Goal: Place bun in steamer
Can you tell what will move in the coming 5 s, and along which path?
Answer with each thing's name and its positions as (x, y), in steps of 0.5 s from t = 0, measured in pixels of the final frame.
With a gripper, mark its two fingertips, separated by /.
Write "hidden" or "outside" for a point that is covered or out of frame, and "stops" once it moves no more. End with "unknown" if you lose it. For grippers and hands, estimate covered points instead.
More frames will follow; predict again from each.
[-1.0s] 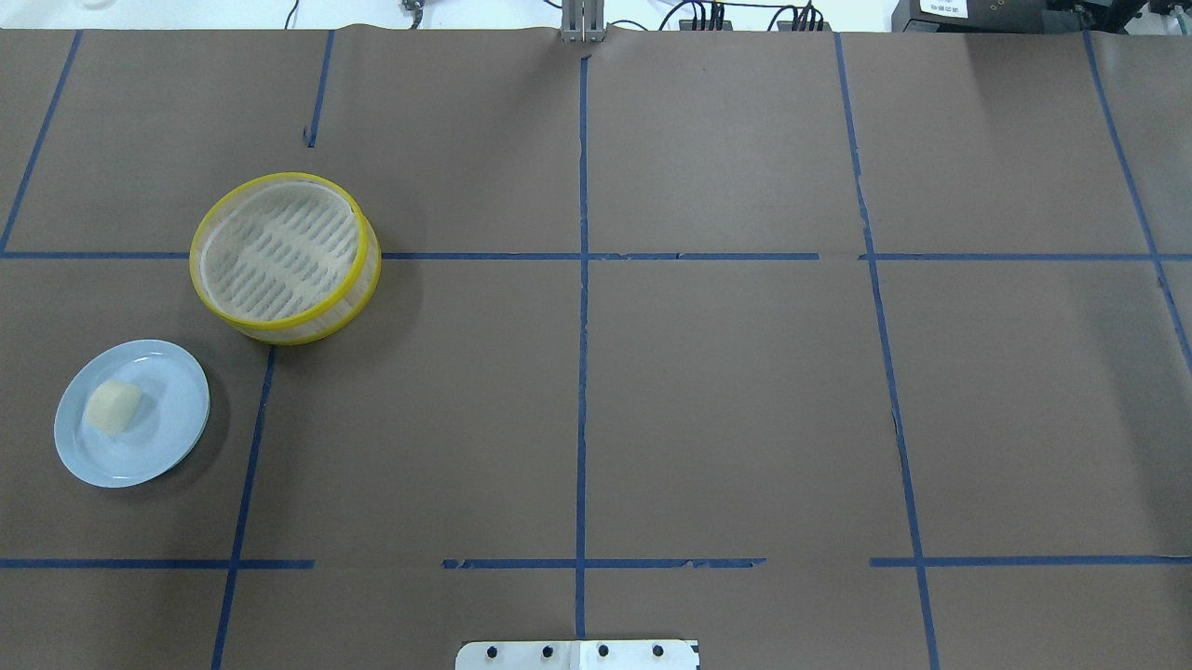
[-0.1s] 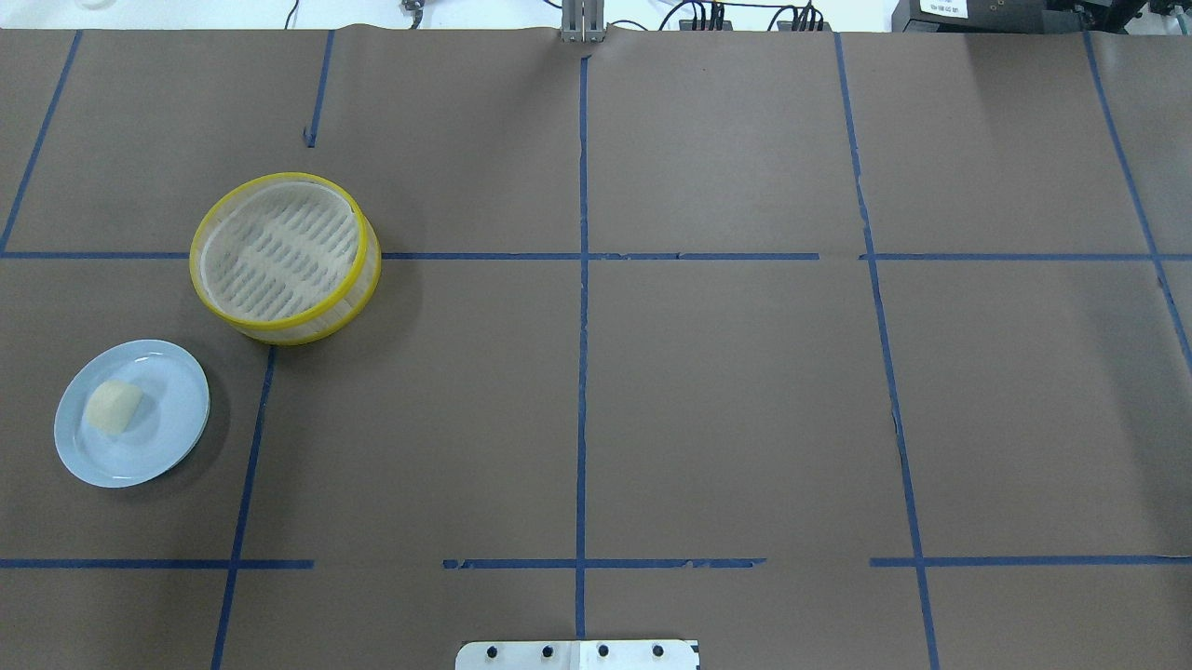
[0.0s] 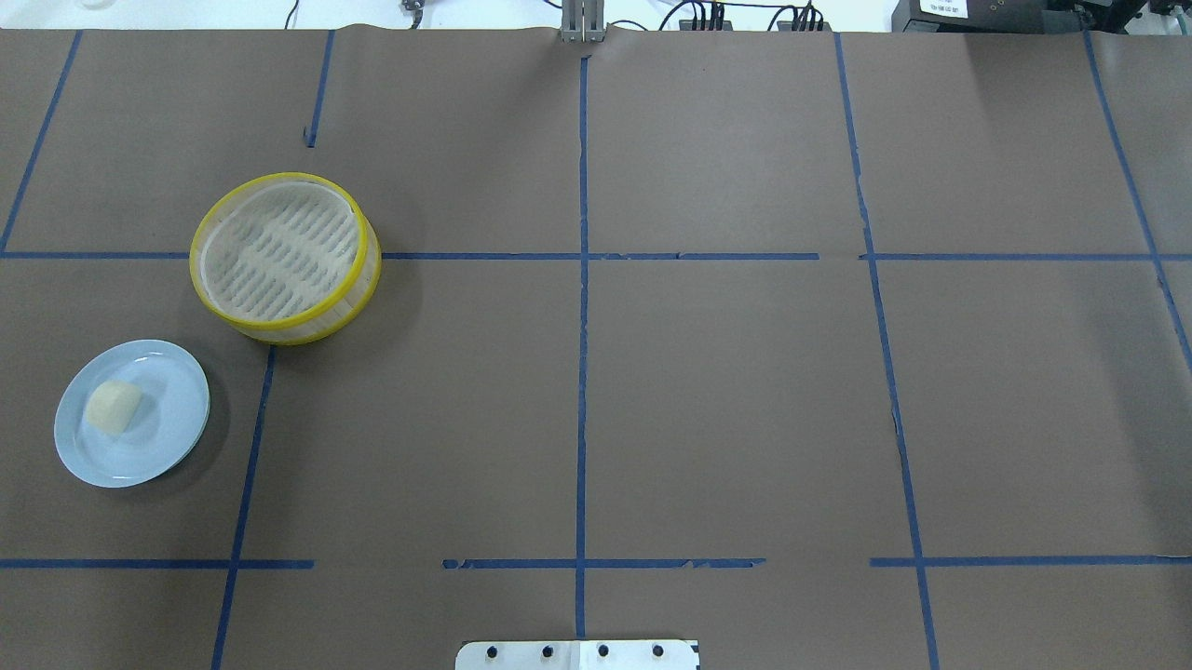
white bun: (114, 406) (114, 406) (114, 406) (114, 406) (114, 406) (114, 406) (114, 406) (114, 409) (136, 348) (203, 244) (257, 262)
robot's left gripper: outside outside outside (8, 355)/(78, 361) (54, 387)/(124, 393) (74, 396)/(136, 403) (81, 403)/(135, 409) (100, 406)/(130, 409) (128, 350)/(152, 350) (192, 240)/(217, 235) (255, 274)/(279, 269)

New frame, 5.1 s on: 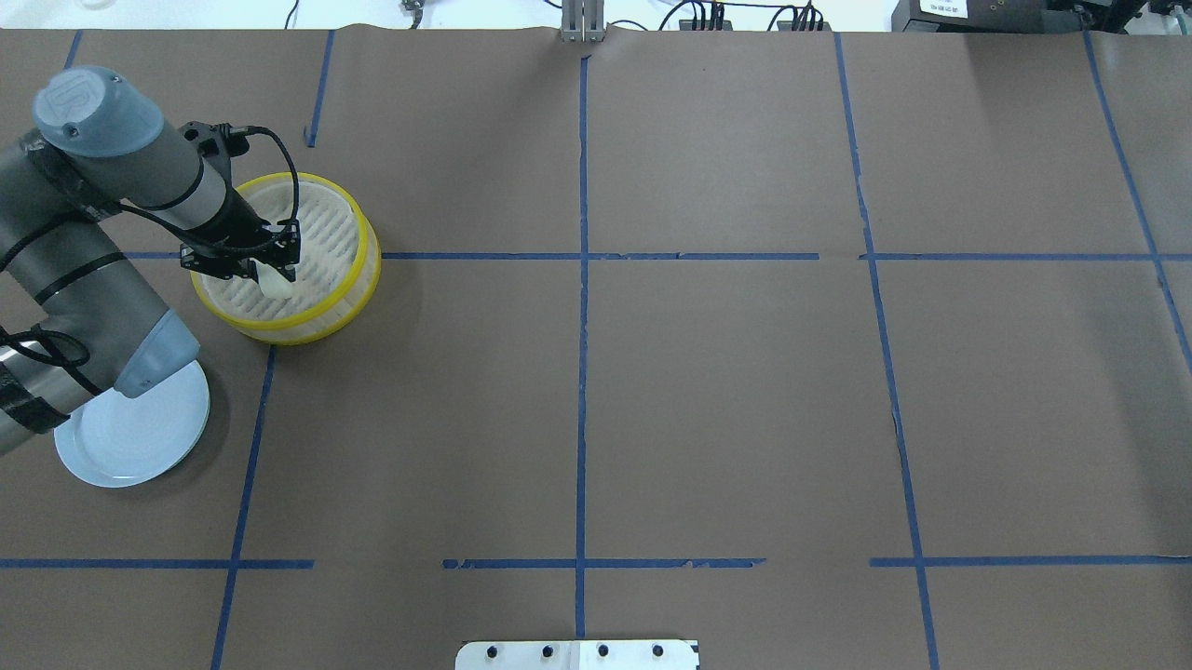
robot's left gripper: (265, 279)/(288, 274) (268, 272)/(291, 268) (266, 271)/(294, 267) (262, 273)/(297, 269) (245, 260)/(294, 254) (130, 191)/(201, 187) outside outside outside outside outside

